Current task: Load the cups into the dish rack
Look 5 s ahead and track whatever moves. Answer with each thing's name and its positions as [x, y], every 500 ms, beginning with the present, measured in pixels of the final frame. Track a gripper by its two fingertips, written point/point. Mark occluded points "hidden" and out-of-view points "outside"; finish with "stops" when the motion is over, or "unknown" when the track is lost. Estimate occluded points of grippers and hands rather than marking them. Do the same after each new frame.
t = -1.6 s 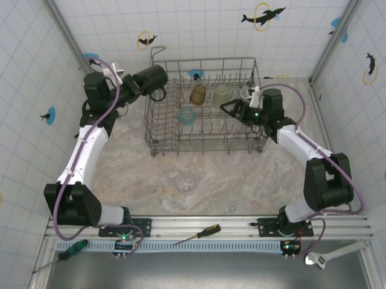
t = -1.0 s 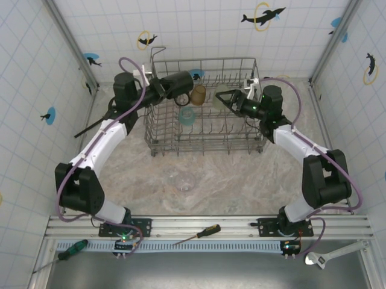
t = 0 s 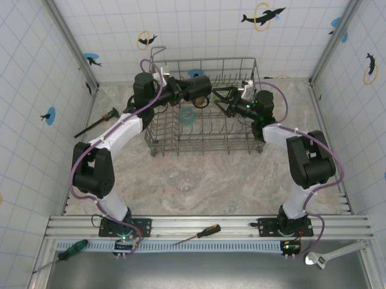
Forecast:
black mug: [197, 89] [201, 90] [205, 92] [205, 91] [206, 90] [211, 89] [214, 92] [220, 98] [220, 103] stops
robot's left gripper: [194, 84]/[194, 84] [198, 85]/[198, 85] [201, 87]/[201, 86] [202, 85]/[202, 85] [203, 86]/[203, 81] [200, 88]/[202, 76] [187, 90]/[191, 77] [159, 91]/[166, 78] [137, 100]/[148, 85] [130, 111]/[143, 96] [125, 117]/[138, 103]
robot's right gripper: [213, 90]/[215, 100] [213, 86]/[212, 97] [213, 81]/[210, 94] [211, 80]/[208, 92] [211, 81]/[208, 92] [216, 80]/[214, 90] [217, 82]/[221, 92] [219, 90]/[229, 97] [217, 97]/[230, 101] stops

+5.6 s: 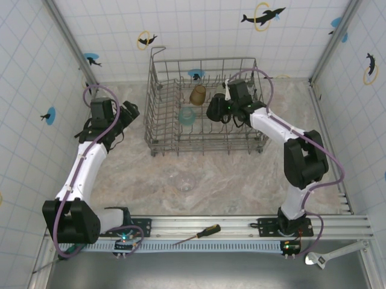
black mug: [218, 108] [216, 111] [215, 113] stops
robot's left gripper: [121, 121]/[136, 107] [120, 122]/[135, 107] [119, 123]/[134, 108] [118, 123]/[133, 108] [118, 124]/[132, 109] [108, 128]/[123, 112] [102, 134]/[116, 118] [102, 136]/[114, 126] [104, 136]/[115, 129] [107, 134]/[115, 130] [111, 135]/[113, 133]
robot's right gripper: [211, 103]/[227, 103] [207, 109]/[223, 106] [206, 110]/[222, 106] [202, 112]/[220, 107] [201, 110]/[220, 106] [204, 100]/[225, 96] [211, 115]/[231, 111] [218, 121]/[238, 119] stops

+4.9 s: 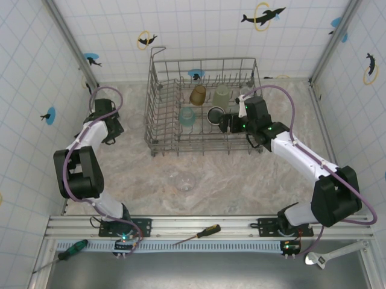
clear plastic cup: [118, 126] [118, 126] [118, 122] [117, 114] [119, 105] [125, 91] [149, 89] [171, 91] [179, 93] [184, 95] [192, 99]
robot's left gripper: [110, 134]/[113, 133] [110, 134]/[111, 134] [109, 130]/[109, 130] [109, 116]/[109, 116] [116, 102]/[116, 102] [122, 90]/[123, 90] [140, 87]/[141, 86] [166, 90]/[166, 90] [175, 91]/[176, 91] [181, 92]/[181, 92] [191, 95]/[191, 95]
robot's right gripper: [219, 119]/[239, 118] [219, 119]/[239, 118] [220, 121]/[240, 120] [219, 120]/[238, 119] [217, 120]/[236, 121] [215, 117]/[232, 121] [212, 114]/[227, 120] [205, 104]/[218, 111] [200, 92]/[210, 102] [195, 88]/[202, 101] [195, 86]/[199, 102]

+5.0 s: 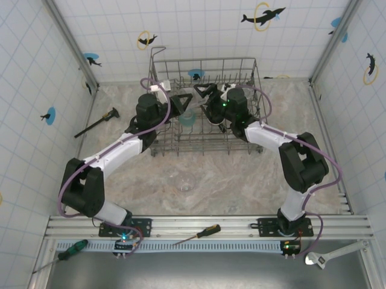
clear plastic cup: [192, 99] [194, 99] [192, 100] [189, 101] [181, 109] [171, 118] [162, 126] [161, 132] [159, 137] stops
robot's left gripper: [191, 96]/[191, 95] [194, 96]/[194, 96] [192, 98]/[196, 97] [176, 93]/[187, 91] [154, 96]/[173, 93] [126, 103]/[146, 95] [125, 108]/[144, 100] stops
robot's right gripper: [195, 86]/[199, 102] [197, 85]/[198, 101] [197, 87]/[198, 100] [190, 85]/[196, 96] [166, 96]/[178, 100] [159, 112]/[171, 110] [154, 122]/[166, 118] [153, 133]/[163, 125] [152, 135]/[161, 125] [150, 138]/[161, 125] [150, 134]/[163, 119]

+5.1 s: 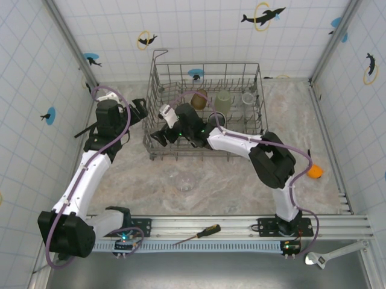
clear plastic cup: [135, 121] [135, 121] [135, 121] [135, 121] [135, 121] [135, 121] [134, 121] [131, 121] [127, 119] [126, 107] [131, 95]
robot's left gripper: [126, 110]/[144, 100] [124, 110]/[141, 99] [111, 109]/[128, 95] [103, 121]/[118, 105] [116, 128]/[128, 114] [122, 132]/[131, 120] [126, 131]/[132, 124] [129, 128]/[129, 128] [123, 128]/[123, 127] [119, 113]/[120, 113] [123, 100]/[123, 100]
robot's right gripper: [152, 135]/[165, 120] [163, 125]/[178, 111] [186, 115]/[203, 105] [205, 118]/[223, 112] [211, 123]/[229, 119] [212, 122]/[231, 119] [214, 121]/[232, 120] [215, 120]/[234, 119] [216, 118]/[233, 118] [215, 117]/[232, 117] [214, 118]/[230, 119]

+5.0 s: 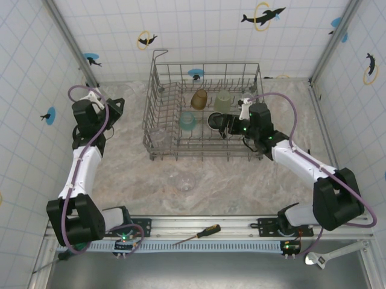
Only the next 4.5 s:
clear plastic cup: [131, 95] [148, 94] [164, 93] [178, 92] [182, 93] [186, 94] [187, 94] stops
robot's left gripper: [123, 100]/[123, 100] [130, 93]/[130, 93] [158, 97]/[158, 96] [167, 96]/[167, 96] [172, 98]/[172, 97] [176, 98]/[176, 98] [178, 99]/[178, 99] [178, 100]/[179, 99] [173, 100]/[179, 95] [154, 92]/[167, 86]
robot's right gripper: [214, 118]/[230, 119] [210, 114]/[225, 116] [206, 104]/[217, 110] [199, 101]/[207, 110] [197, 88]/[199, 99] [196, 86]/[197, 99] [195, 83]/[194, 96] [195, 81]/[193, 92] [194, 84]/[194, 94] [191, 85]/[195, 93]

